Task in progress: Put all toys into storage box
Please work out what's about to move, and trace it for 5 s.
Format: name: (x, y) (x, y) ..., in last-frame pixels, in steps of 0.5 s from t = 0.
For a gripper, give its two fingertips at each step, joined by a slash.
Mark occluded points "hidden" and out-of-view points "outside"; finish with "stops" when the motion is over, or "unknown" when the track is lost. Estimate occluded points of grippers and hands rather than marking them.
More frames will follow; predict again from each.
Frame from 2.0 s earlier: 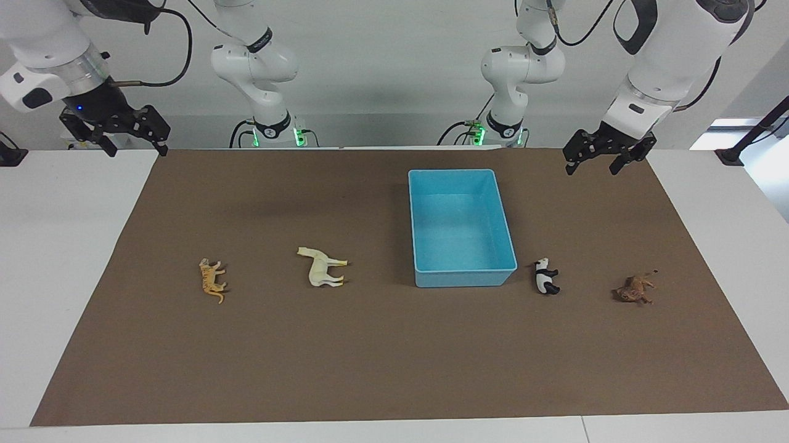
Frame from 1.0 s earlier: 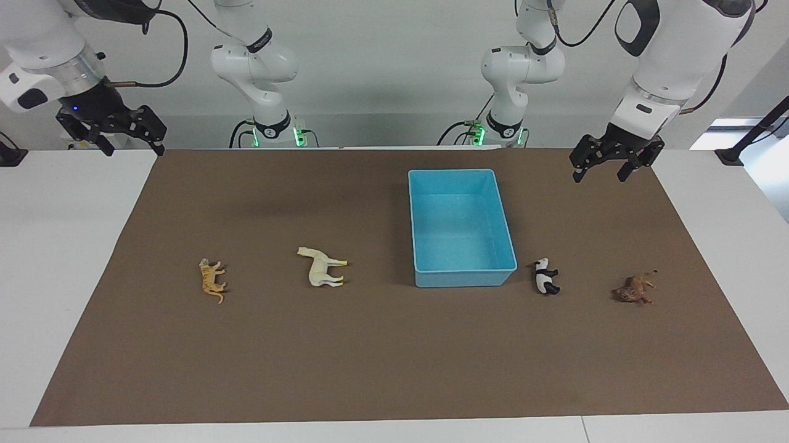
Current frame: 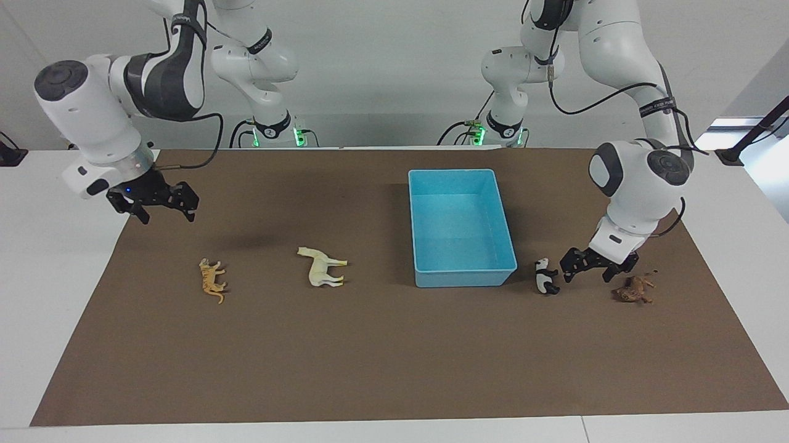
orange toy tiger: (212, 279) (212, 279) (212, 279) (212, 279) (212, 279) (212, 279) (217, 281) (285, 255) (417, 201) (453, 216) (466, 223)
black and white toy panda: (545, 277) (545, 277) (547, 278) (565, 253) (504, 232) (478, 233) (455, 247) stops
robot's left gripper: (569, 281)/(604, 280) (539, 282)/(572, 284) (542, 283)/(562, 284) (564, 261)/(579, 261) (479, 231)/(494, 230) (475, 225)/(504, 223) (571, 243)/(610, 246) (632, 290)/(674, 294) (630, 291)/(672, 303) (630, 284)/(670, 300) (626, 282)/(663, 298)
robot's right gripper: (148, 224)/(191, 222) (174, 259)/(214, 251) (181, 279)/(220, 268) (188, 287)/(224, 276) (190, 285)/(226, 275) (203, 283)/(228, 276) (210, 282)/(222, 279) (269, 257)/(284, 255) (431, 191)/(445, 190) (447, 210)/(463, 209) (411, 200)/(448, 205)

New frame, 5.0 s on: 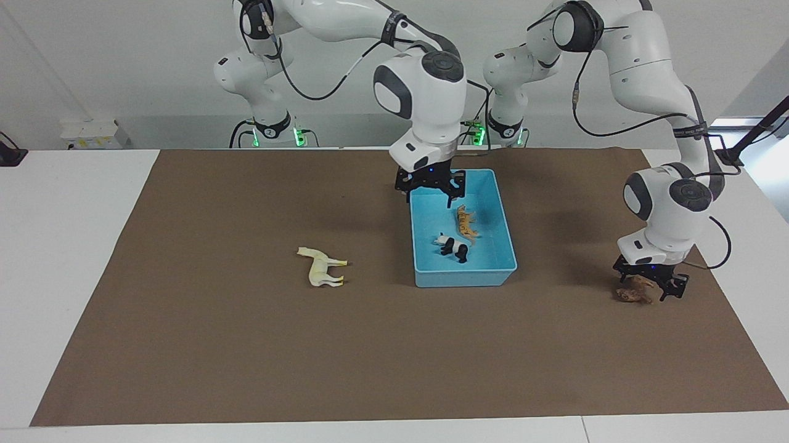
cream toy horse: (322, 267) (322, 267) (322, 267) (322, 267) (322, 267) (322, 267) (330, 247) (377, 204) (442, 187) (451, 187) (458, 209)
brown toy lion: (634, 290) (634, 290) (638, 288) (586, 259) (510, 238) (466, 231) (456, 227) stops
robot's left gripper: (626, 281)/(663, 298) (625, 284)/(651, 295) (639, 282)/(652, 286) (564, 239)/(578, 241) (475, 228)/(487, 228) (456, 218)/(475, 218) (462, 218)/(498, 217) (519, 214)/(557, 208) (554, 198)/(593, 191) (561, 189)/(600, 183) (566, 183)/(606, 177)
robot's right gripper: (407, 202)/(444, 206) (329, 241)/(367, 247) (301, 258)/(336, 262) (300, 269)/(333, 273) (303, 275)/(330, 279) (312, 273)/(328, 275) (325, 239)/(343, 241) (378, 204)/(398, 206) (432, 189)/(451, 190) (436, 190)/(454, 191) (443, 203)/(464, 205)

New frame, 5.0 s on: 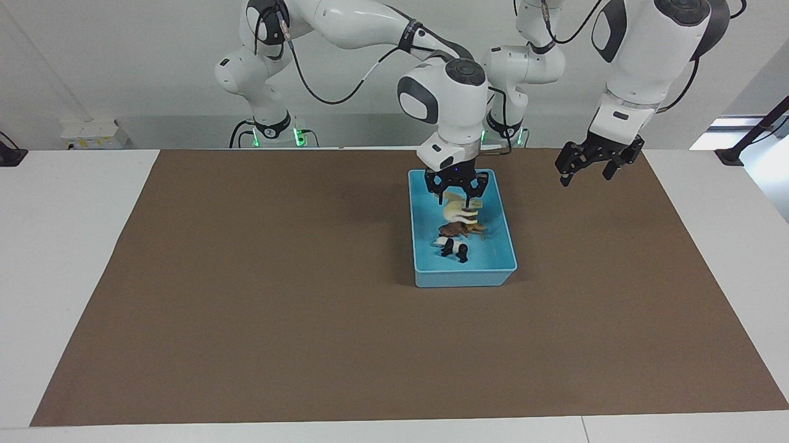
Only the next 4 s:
cream toy horse: (459, 210) (435, 247) stops
robot's right gripper: (442, 203)/(465, 205) (403, 200)/(440, 208) (277, 220)/(322, 225) (150, 213)/(200, 210) (127, 157)/(176, 156) (120, 137)/(169, 137) (109, 140)/(158, 141) (110, 140)/(160, 141) (118, 146)/(166, 147)

